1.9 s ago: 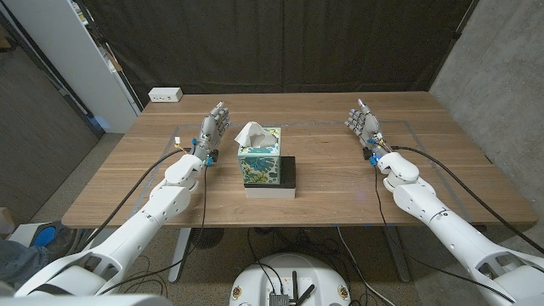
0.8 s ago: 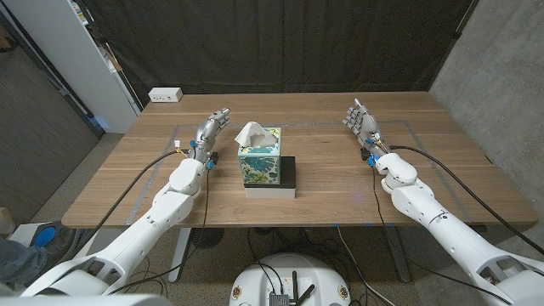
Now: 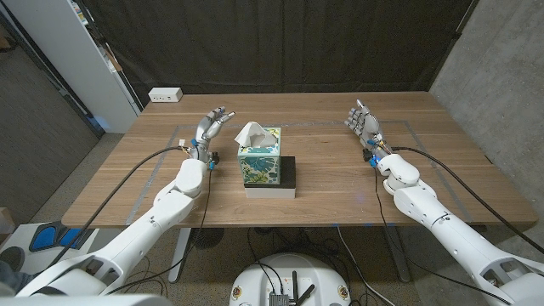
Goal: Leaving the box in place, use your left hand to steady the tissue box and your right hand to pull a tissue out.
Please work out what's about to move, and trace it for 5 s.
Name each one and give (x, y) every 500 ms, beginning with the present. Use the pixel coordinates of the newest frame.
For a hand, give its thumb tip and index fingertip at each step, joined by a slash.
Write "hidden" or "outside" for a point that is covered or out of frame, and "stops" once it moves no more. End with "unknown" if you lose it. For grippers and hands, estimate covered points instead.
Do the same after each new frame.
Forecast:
left robot hand: (235, 113)/(224, 108) (236, 114)/(223, 107) (237, 118)/(223, 109) (236, 122)/(221, 112) (234, 127)/(219, 117) (231, 133)/(217, 122) (229, 140)/(215, 127) (227, 147)/(212, 133) (225, 157)/(212, 141) (226, 163)/(214, 145) (229, 165)/(217, 141)

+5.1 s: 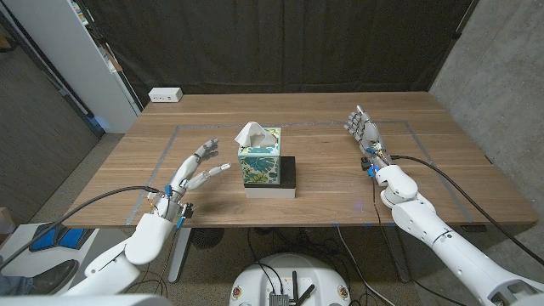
green floral tissue box: (260, 157) (260, 157) (260, 157) (262, 156) (264, 154) (269, 151) (270, 150) (269, 148) (267, 144) (266, 140) (265, 136)
white tissue: (255, 136) (255, 136) (255, 136) (257, 134) (260, 133) (265, 130) (266, 129) (265, 126) (264, 121) (263, 116) (260, 110)
left robot hand: (230, 165)/(218, 140) (235, 167)/(226, 139) (239, 166)/(232, 138) (244, 164)/(238, 137) (250, 162)/(244, 136) (258, 161)/(251, 135) (259, 161)/(252, 135) (259, 158)/(252, 133) (258, 154)/(250, 130) (257, 150)/(249, 127) (256, 145)/(247, 123)
right robot hand: (358, 106)/(352, 113) (359, 106)/(353, 113) (360, 107)/(354, 114) (364, 108)/(358, 115) (369, 110)/(362, 116) (375, 112)/(368, 118) (378, 113)/(371, 118) (379, 112)/(372, 117) (378, 110)/(371, 116) (377, 109)/(371, 115) (377, 105)/(371, 111)

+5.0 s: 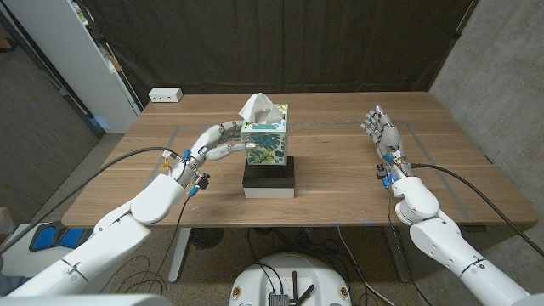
right robot hand: (377, 105)/(371, 111) (377, 105)/(370, 110) (378, 110)/(371, 116) (380, 118)/(372, 122) (382, 126)/(372, 129) (383, 133)/(373, 134) (384, 133)/(374, 135) (388, 128)/(376, 130) (392, 121)/(379, 123) (398, 107)/(385, 111) (404, 93)/(391, 98)

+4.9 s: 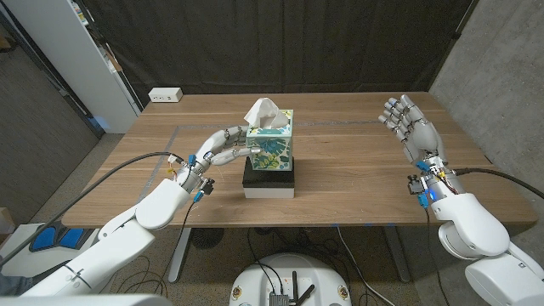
right robot hand: (404, 95)/(390, 99) (407, 86)/(394, 90) (400, 81)/(394, 86) (394, 83)/(398, 80) (386, 88)/(399, 74) (376, 91)/(397, 70) (368, 93)/(390, 69) (360, 94)/(382, 68) (353, 96)/(374, 66) (337, 95)/(354, 65) (324, 94)/(337, 63)

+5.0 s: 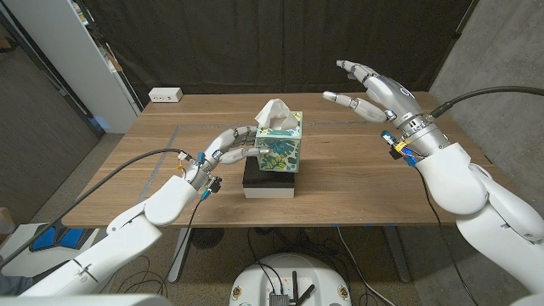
green floral tissue box: (279, 143) (281, 143) (283, 144) (285, 145) (289, 145) stops
white tissue: (276, 116) (278, 116) (281, 116) (284, 117) (286, 117) stops
left robot hand: (269, 150)/(263, 129) (271, 151)/(265, 128) (273, 151)/(267, 129) (275, 151)/(269, 129) (278, 152)/(273, 130) stops
right robot hand: (324, 94)/(337, 63) (310, 95)/(321, 62) (299, 96)/(308, 64) (292, 98)/(299, 68) (288, 102)/(294, 75) (287, 105)/(291, 80) (288, 107)/(290, 85) (290, 110)/(288, 92) (290, 108)/(287, 94) (290, 107)/(290, 96) (289, 106)/(292, 99)

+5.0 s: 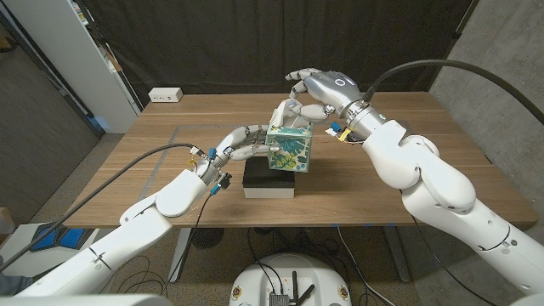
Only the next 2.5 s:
white tissue: (288, 115) (288, 115) (288, 113) (290, 110) (294, 104) (297, 98)
right robot hand: (289, 106)/(292, 99) (290, 105)/(292, 99) (291, 100)/(294, 96) (294, 94)/(297, 90) (299, 82)/(302, 78) (303, 69)/(307, 66)

